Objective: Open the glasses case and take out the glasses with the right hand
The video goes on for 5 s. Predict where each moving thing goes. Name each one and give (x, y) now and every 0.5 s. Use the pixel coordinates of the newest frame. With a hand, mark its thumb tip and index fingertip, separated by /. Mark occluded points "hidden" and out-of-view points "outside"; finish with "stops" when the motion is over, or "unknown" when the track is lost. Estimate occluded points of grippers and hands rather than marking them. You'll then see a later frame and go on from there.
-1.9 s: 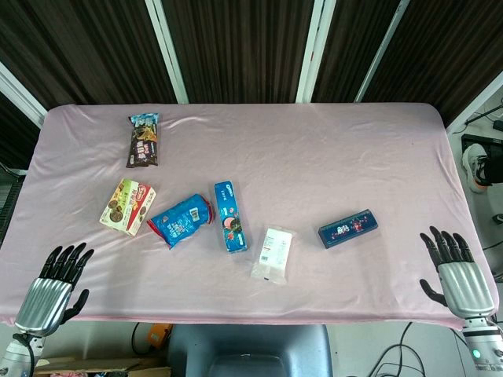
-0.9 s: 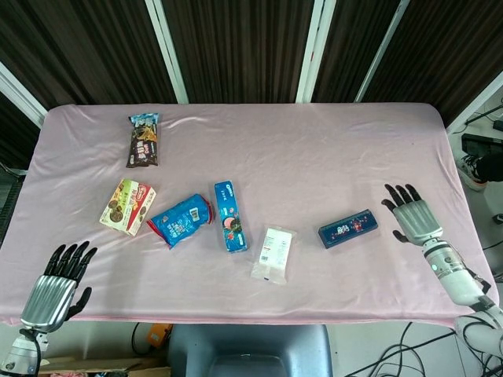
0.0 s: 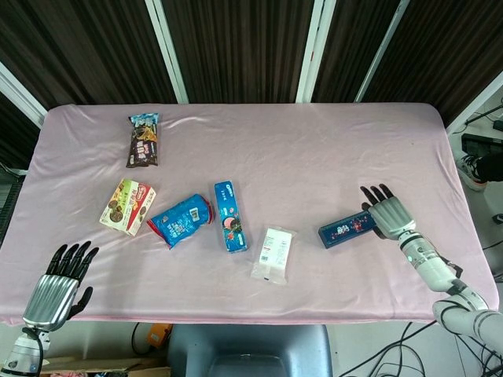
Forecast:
blue glasses case: (348, 229) (349, 229) (346, 226) (343, 225) (343, 225) (343, 225) (343, 224) (343, 223) (335, 232) (334, 244) (347, 249)
wire-rimmed glasses: hidden hidden hidden (343, 228) (343, 228) (343, 228) (343, 228) (343, 228) (342, 236) (343, 243) (350, 240)
right robot hand: (373, 228)/(363, 208) (372, 225)/(362, 209) (368, 221)/(359, 205) (361, 206)/(352, 196) (351, 188)/(344, 176) (366, 241)/(350, 219) (354, 249)/(337, 227) (342, 249)/(326, 229) (348, 267)/(327, 248) (367, 279)/(344, 260) (387, 266)/(371, 246)

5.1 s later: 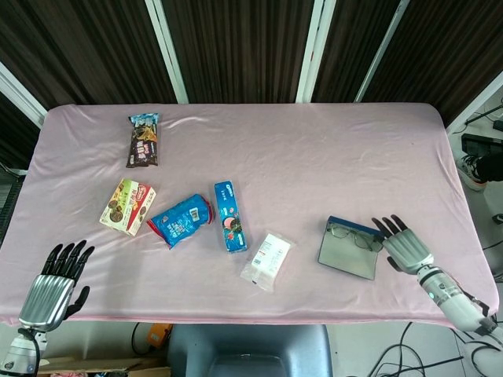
blue glasses case: (351, 247) (356, 240) (357, 240) (357, 240) (357, 240) (357, 240) (357, 239) (352, 229) (333, 227) (340, 224) (357, 212)
wire-rimmed glasses: (352, 236) (350, 229) (350, 229) (350, 229) (350, 229) (350, 229) (349, 229) (345, 219) (331, 241) (332, 260) (332, 260)
right robot hand: (388, 258)/(374, 238) (374, 239)/(363, 219) (368, 227)/(359, 211) (357, 222)/(351, 209) (355, 222)/(351, 213) (354, 222)/(351, 214) (354, 222)/(351, 214) (349, 211)/(346, 204) (334, 213)/(332, 206) (343, 209)/(340, 201) (357, 204)/(354, 190)

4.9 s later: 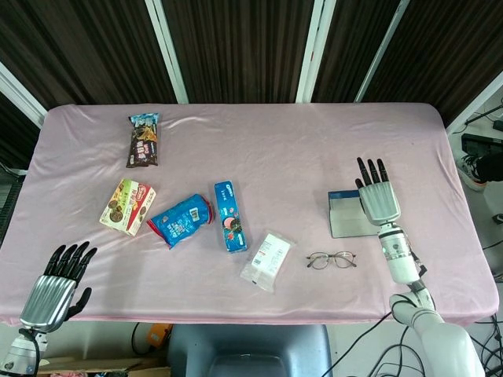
wire-rimmed glasses: (332, 260) (332, 260) (332, 260) (332, 260) (332, 260) (332, 262) (329, 257) (315, 225) (261, 251) (217, 275) (211, 272)
right robot hand: (361, 198)/(358, 188) (348, 221)/(342, 198) (357, 254)/(349, 229) (343, 257)/(340, 250) (335, 260)/(332, 254) (333, 260)/(331, 256) (329, 255)/(329, 251) (317, 225)/(317, 221) (264, 248)/(263, 244) (217, 270)/(216, 266) (213, 273)/(204, 261)

